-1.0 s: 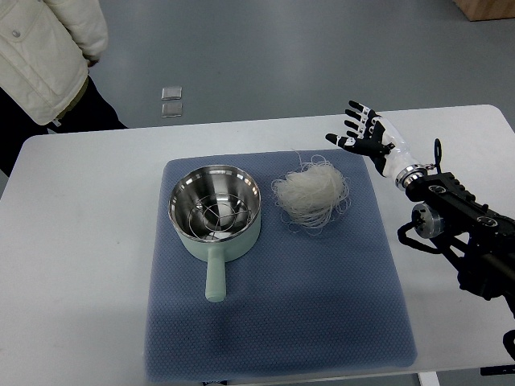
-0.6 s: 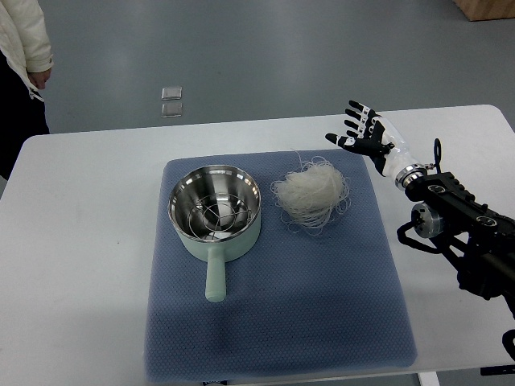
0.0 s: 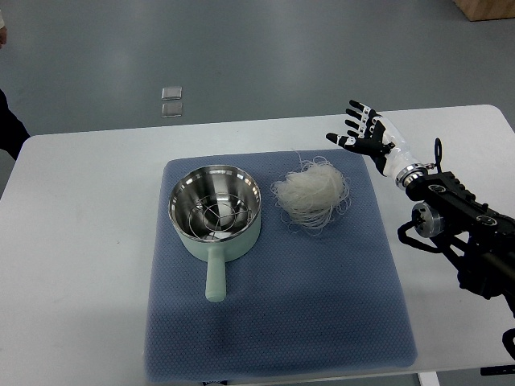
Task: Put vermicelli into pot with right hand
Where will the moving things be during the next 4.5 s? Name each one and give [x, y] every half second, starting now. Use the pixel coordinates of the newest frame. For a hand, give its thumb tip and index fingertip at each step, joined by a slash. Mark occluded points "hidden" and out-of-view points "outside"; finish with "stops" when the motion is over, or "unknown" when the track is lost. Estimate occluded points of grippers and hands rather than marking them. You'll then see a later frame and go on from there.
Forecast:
white vermicelli bundle: [311, 194] [311, 194] [311, 194] [311, 194] [311, 195] [301, 189] [254, 136] [220, 149] [208, 193] [210, 205]
right robot hand: [327, 136]/[351, 102] [323, 136]/[345, 100] [311, 145]/[316, 93] [308, 189]/[270, 142] [315, 208]/[274, 170] [311, 201]/[283, 165] [263, 142]/[239, 102] [230, 151]/[204, 110] [228, 164]/[200, 116] [285, 126]/[285, 80]

